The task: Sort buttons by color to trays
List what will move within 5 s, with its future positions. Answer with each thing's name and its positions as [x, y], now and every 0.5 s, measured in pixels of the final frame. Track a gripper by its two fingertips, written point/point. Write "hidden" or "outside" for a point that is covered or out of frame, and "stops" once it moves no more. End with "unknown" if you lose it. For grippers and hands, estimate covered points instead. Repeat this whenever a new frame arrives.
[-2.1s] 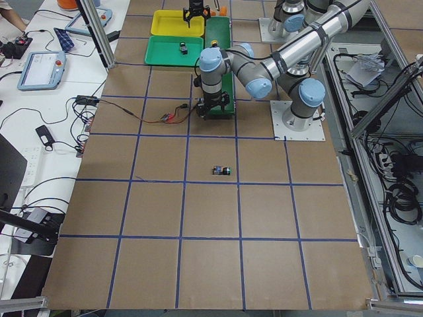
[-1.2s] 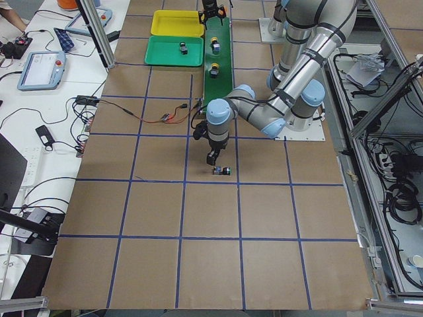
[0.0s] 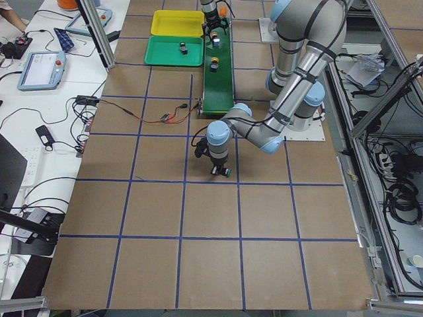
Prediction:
green push button: [221, 171] [220, 160] [220, 138] [219, 115] [219, 92] [219, 87] [219, 84] [219, 81] [219, 78] [219, 76] [219, 73]
yellow push button: [215, 40] [217, 37] [205, 34] [193, 31] [180, 29] stops
yellow push button: [214, 64] [214, 62] hidden hidden hidden hidden [214, 54] [214, 50] [214, 47] [214, 45] [214, 43]
robot's left gripper: [218, 174]/[222, 165] [219, 161]/[222, 155] [214, 125]/[219, 121] [213, 92]/[219, 90] [215, 85]/[223, 83] [205, 73]/[221, 67] [201, 57]/[213, 47] [202, 49]/[207, 36] [202, 49]/[202, 34] stops
robot's right gripper: [212, 41]/[225, 36] [215, 41]/[221, 39] [207, 33]/[213, 30] [190, 18]/[196, 16] [180, 17]/[188, 15] [184, 6]/[196, 2] outside [210, 5]/[224, 2] [212, 16]/[226, 14] [212, 24]/[226, 22] [213, 28]/[226, 26]

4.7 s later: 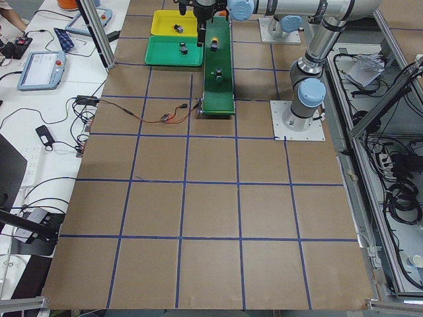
green push button: [219, 75] [219, 72] [218, 70] [218, 67] [218, 65] [218, 63] [218, 60] [218, 58] [218, 56] [218, 55] [218, 53]
yellow push button: [214, 44] [214, 42] [214, 40] [214, 38] [211, 36] [209, 35] [203, 30] [196, 25] [191, 22] [189, 22] [186, 22]
robot's right gripper: [213, 25]/[226, 23] [212, 31]/[226, 29] [208, 33]/[221, 32] [206, 34]/[220, 33] [206, 37]/[220, 36] [206, 37]/[211, 37] [198, 24]/[203, 24] [189, 9]/[193, 8] [187, 9]/[195, 8] [192, 0]/outside outside

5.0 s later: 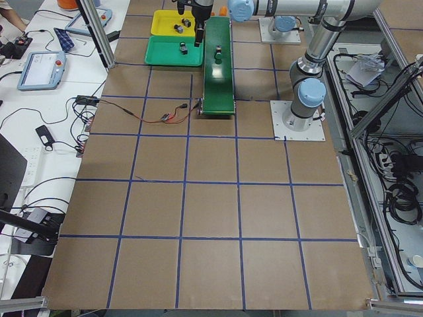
green push button: [218, 53] [218, 50] [218, 48] [218, 46] [218, 44] [218, 42] [218, 40] [215, 38] [213, 35] [203, 30] [190, 28]
robot's right gripper: outside [214, 8]/[227, 4] [211, 11]/[224, 9] [208, 20]/[222, 18] [211, 28]/[224, 25] [211, 32]/[224, 28] [212, 36]/[225, 32] [213, 38]/[226, 34] [211, 38]/[219, 36] [203, 30]/[208, 30] [183, 28]/[188, 28]

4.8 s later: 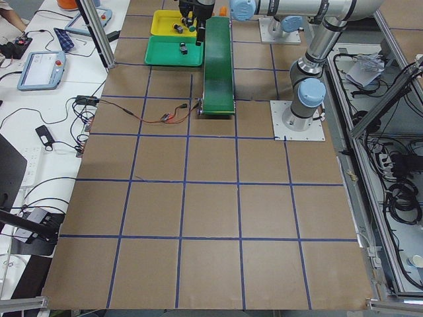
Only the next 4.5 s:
green push button: [190, 25] [190, 34] [191, 42] stops
robot's right gripper: [189, 25]/[194, 25] [181, 35]/[188, 34] [177, 30]/[191, 28] [188, 13]/[199, 8] outside outside outside outside stops

